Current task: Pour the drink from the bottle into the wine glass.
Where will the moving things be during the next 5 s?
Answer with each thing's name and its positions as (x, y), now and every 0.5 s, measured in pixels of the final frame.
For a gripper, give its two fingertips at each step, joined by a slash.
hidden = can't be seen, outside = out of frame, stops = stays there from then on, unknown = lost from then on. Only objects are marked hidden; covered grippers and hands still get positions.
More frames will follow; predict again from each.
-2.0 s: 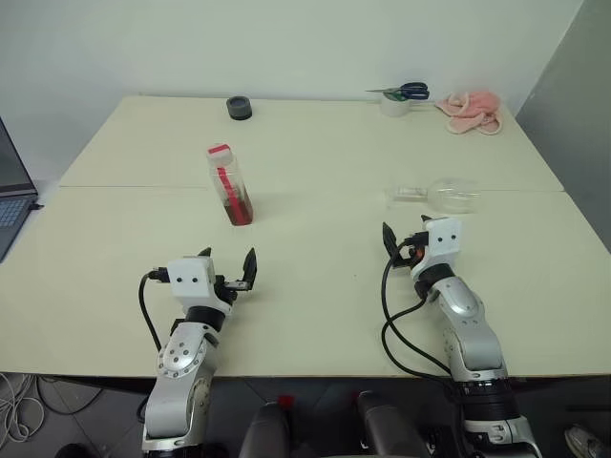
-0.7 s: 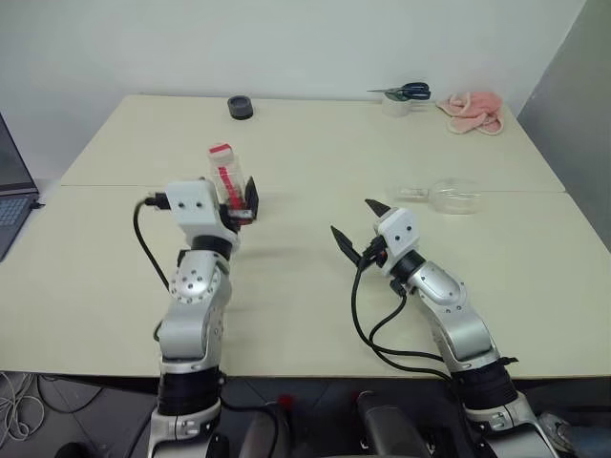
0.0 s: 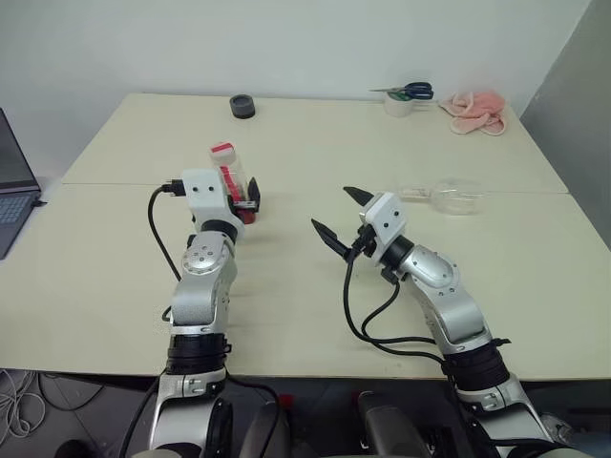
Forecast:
clear drink bottle with red stripe: (231, 187) (231, 187) (231, 187) (236, 185) (259, 191) (297, 210) (306, 216) (310, 218) (318, 223) (323, 223) (324, 219)
white bottle cap with red stripe: (220, 153) (220, 153) (220, 153) (228, 151) (252, 155) (294, 172) (303, 177) (306, 181) (314, 187) (319, 188) (320, 183)
left gripper: (205, 177)/(254, 177) (210, 157)/(258, 157) (210, 161)/(256, 161) (220, 162)/(249, 160) (247, 164)/(272, 172) (287, 180)/(309, 201) (296, 184)/(319, 206) (299, 188)/(322, 209) (306, 194)/(329, 217) (311, 197)/(335, 220) (310, 192)/(336, 213)
right gripper: (311, 219)/(343, 188) (310, 221)/(342, 190) (311, 223)/(343, 192) (311, 223)/(343, 193) (304, 200)/(330, 166) (284, 192)/(311, 159) (285, 187)/(307, 165) (291, 193)/(306, 170) (298, 212)/(304, 176) (297, 215)/(301, 172) (301, 198)/(327, 164)

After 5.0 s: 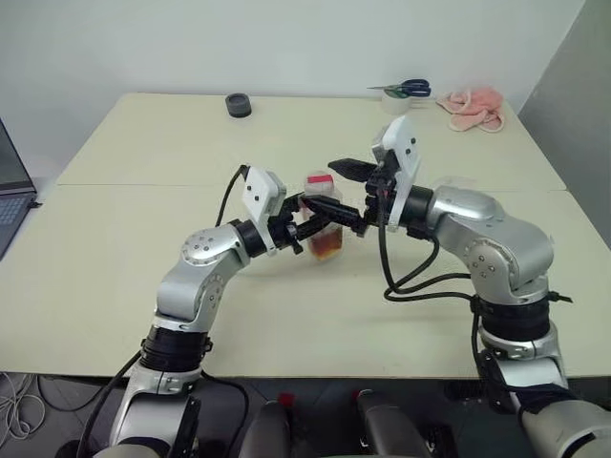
clear drink bottle with red stripe: (324, 219) (325, 219) (324, 223) (323, 227) (327, 226) (332, 224) stops
white bottle cap with red stripe: (320, 183) (322, 184) (323, 190) (322, 193) (325, 192) (329, 189) (333, 192) stops
left gripper: (310, 192)/(336, 213) (312, 194)/(339, 214) (315, 198)/(341, 217) (316, 201)/(340, 219) (319, 200)/(343, 219) (323, 197)/(347, 219) (326, 201)/(352, 220) stops
right gripper: (301, 198)/(327, 164) (302, 188)/(322, 170) (308, 196)/(317, 176) (313, 201)/(312, 181) (320, 210)/(322, 180) (329, 223)/(339, 177) (305, 198)/(325, 160) (301, 202)/(322, 169) (307, 208)/(326, 173) (312, 214)/(330, 176) (306, 211)/(325, 173)

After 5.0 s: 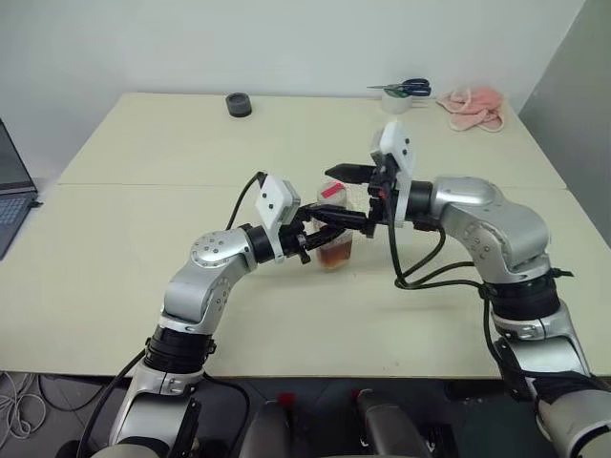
right gripper: (306, 211)/(325, 173) (306, 204)/(325, 167) (312, 203)/(330, 167) (332, 209)/(349, 174) (337, 212)/(354, 178) (315, 209)/(333, 174) (297, 201)/(317, 168) (298, 196)/(319, 164) (311, 200)/(331, 167) (324, 213)/(340, 178) (313, 208)/(329, 173)

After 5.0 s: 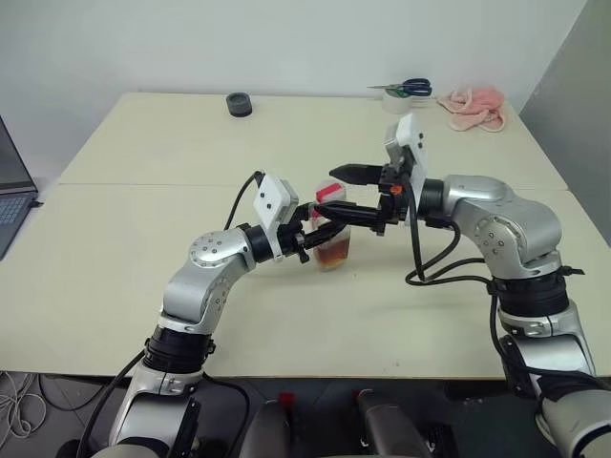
clear drink bottle with red stripe: (331, 228) (332, 228) (332, 227) (331, 227) (338, 226) (276, 196) (219, 198) (212, 203) stops
white bottle cap with red stripe: (330, 194) (331, 193) (347, 163) (455, 219) (459, 260) hidden hidden hidden hidden (458, 260) hidden
left gripper: (322, 201)/(348, 220) (323, 201)/(349, 220) (323, 200)/(350, 219) (323, 200)/(349, 219) (328, 199)/(355, 219) (262, 175)/(289, 182) (200, 178)/(229, 181) (192, 187)/(224, 190) (180, 220)/(222, 219) (263, 228)/(297, 249) (297, 216)/(329, 246)
right gripper: (313, 208)/(329, 173) (317, 198)/(327, 178) (332, 168)/(342, 150) (438, 213)/(453, 209) (436, 246)/(454, 247) (351, 241)/(373, 204) (279, 234)/(300, 198) (282, 235)/(303, 199) (301, 226)/(323, 194) (367, 195)/(392, 191) (394, 186)/(414, 191)

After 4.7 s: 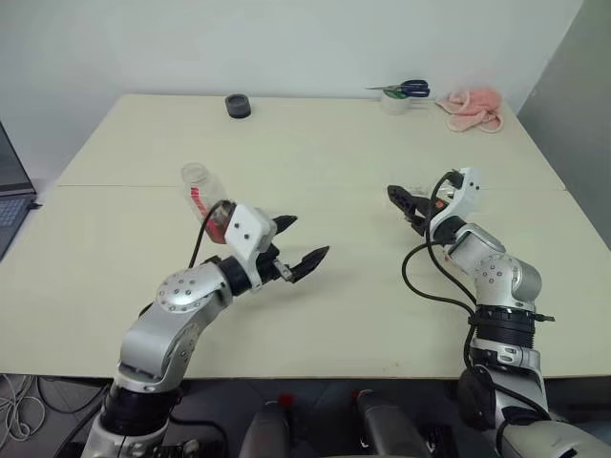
clear drink bottle with red stripe: (212, 203) (212, 203) (212, 203) (209, 204) (197, 206) (204, 203) (204, 203) (205, 203) (211, 203) stops
clear wine glass: (439, 196) (438, 196) (436, 196) (427, 174) (379, 113) (331, 195) (330, 205) (331, 205) (337, 206) stops
left gripper: (298, 217)/(330, 246) (297, 216)/(329, 246) (295, 216)/(327, 245) (290, 215)/(322, 244) (269, 215)/(303, 241) (255, 227)/(289, 253) (252, 234)/(284, 261) (243, 229)/(277, 255) (205, 222)/(247, 237) (173, 211)/(221, 217) (183, 190)/(228, 200)
right gripper: (389, 186)/(408, 195) (398, 186)/(418, 189) (408, 185)/(429, 182) (406, 173)/(425, 166) (356, 144)/(366, 143) (323, 217)/(331, 215) (320, 231)/(332, 224) (319, 234)/(341, 212) (335, 194)/(352, 157) (347, 164)/(359, 116) (342, 171)/(353, 125)

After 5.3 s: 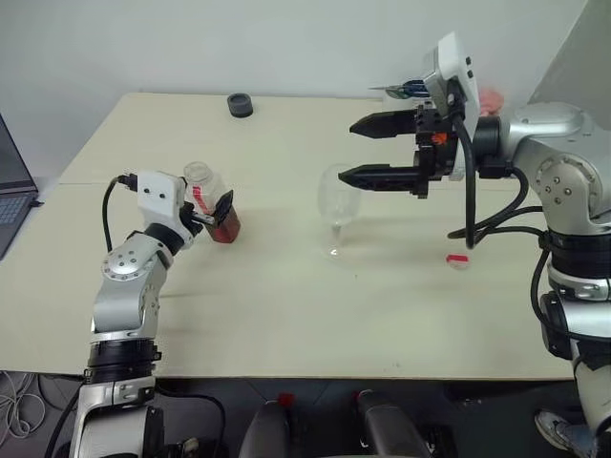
clear drink bottle with red stripe: (213, 202) (237, 181) (267, 155) (290, 148) (299, 146) (305, 139) (307, 133) (308, 126) (305, 124) (302, 120) (301, 115)
left gripper: (189, 177)/(233, 190) (225, 154)/(262, 172) (268, 128)/(296, 153) (307, 125)/(320, 154) (326, 126)/(325, 157) (336, 121)/(326, 152) (337, 122)/(323, 152) (339, 114)/(323, 146) (335, 114)/(319, 145) (333, 113)/(316, 143) (331, 111)/(315, 140)
right gripper: (338, 176)/(349, 130) (355, 204)/(371, 160) (377, 237)/(397, 195) (386, 248)/(412, 208) (398, 249)/(429, 211) (403, 252)/(437, 214) (400, 251)/(432, 213) (399, 250)/(432, 213) (396, 248)/(429, 211) stops

